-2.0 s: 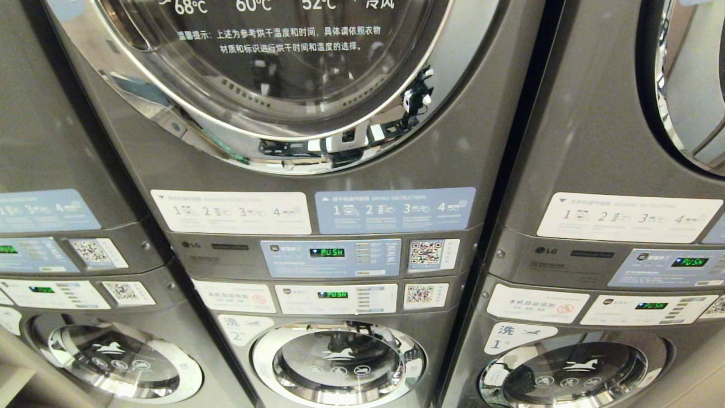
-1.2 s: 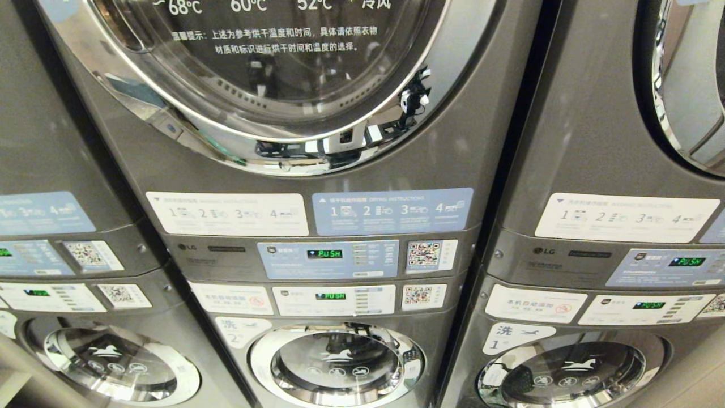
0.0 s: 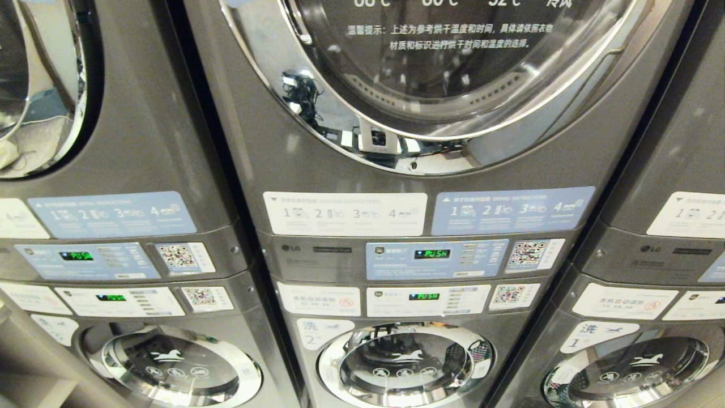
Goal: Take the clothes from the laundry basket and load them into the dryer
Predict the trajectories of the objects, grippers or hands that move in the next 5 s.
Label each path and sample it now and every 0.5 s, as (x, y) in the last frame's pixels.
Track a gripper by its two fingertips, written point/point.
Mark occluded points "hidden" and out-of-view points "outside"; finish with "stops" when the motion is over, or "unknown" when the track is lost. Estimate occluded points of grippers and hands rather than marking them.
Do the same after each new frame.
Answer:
round glass dryer door: (435, 57) (503, 57) (530, 57) (532, 57) (532, 57) (532, 57) (532, 57) (527, 60) stops
right gripper: outside outside outside outside outside outside outside (356, 0)/(355, 6) (355, 1)/(354, 8) (355, 23)/(353, 32) (348, 41)/(346, 50)

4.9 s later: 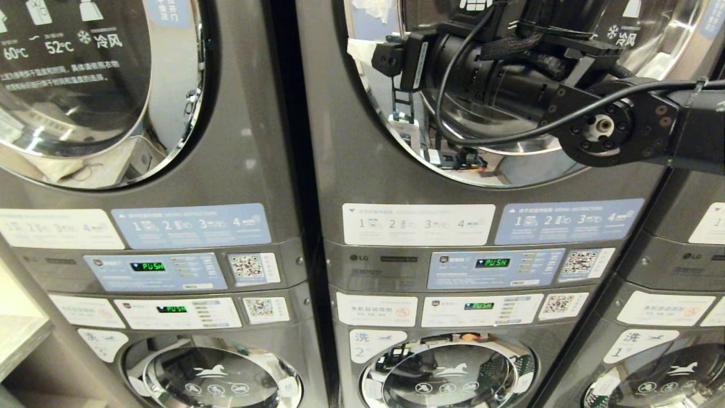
round glass dryer door: (523, 62) (526, 65) (534, 73) (601, 89) (685, 125) (700, 124) (705, 115) (706, 110) stops
right gripper: (349, 42)/(348, 51) (355, 27)/(354, 35) (394, 3)/(392, 8) outside outside outside outside outside outside outside outside

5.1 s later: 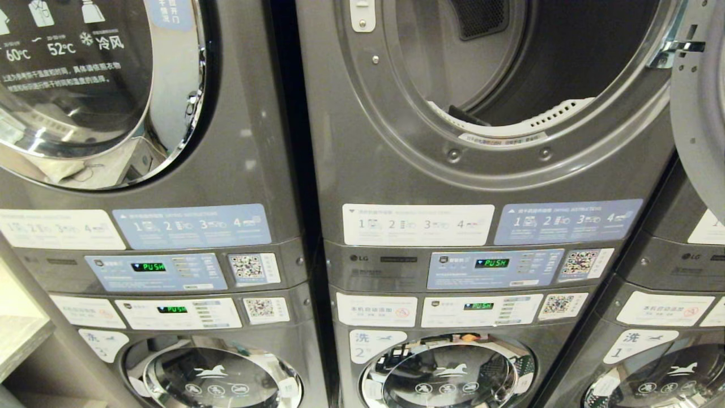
round glass dryer door: (708, 105) (703, 108) (685, 102) (680, 103) (656, 109) (631, 121) (604, 130) (588, 130) stops
left gripper: outside outside outside outside outside outside outside outside outside (217, 37)/(222, 51) (372, 55)/(375, 69)

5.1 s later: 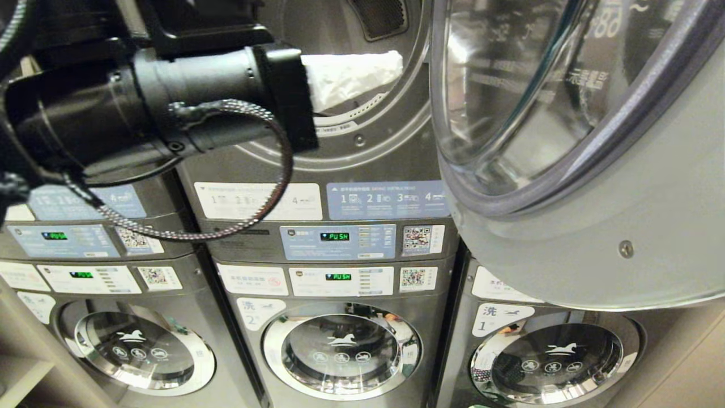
round glass dryer door: (589, 130) (600, 125) (600, 111) (600, 96) (601, 84) (603, 82) (603, 81) (604, 78) (605, 75) stops
left gripper: (398, 58)/(400, 71) (577, 69)/(577, 84) (446, 142)/(448, 154) (294, 219)/(296, 229) (154, 304)/(158, 312) (74, 389)/(78, 397) outside outside outside outside outside

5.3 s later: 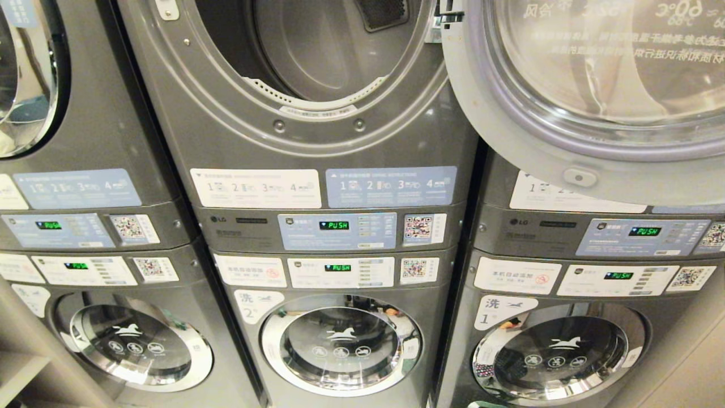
round glass dryer door: (606, 68) (607, 65) (608, 62) (608, 58) (610, 49) (611, 41) (615, 30) (625, 14) hidden hidden hidden

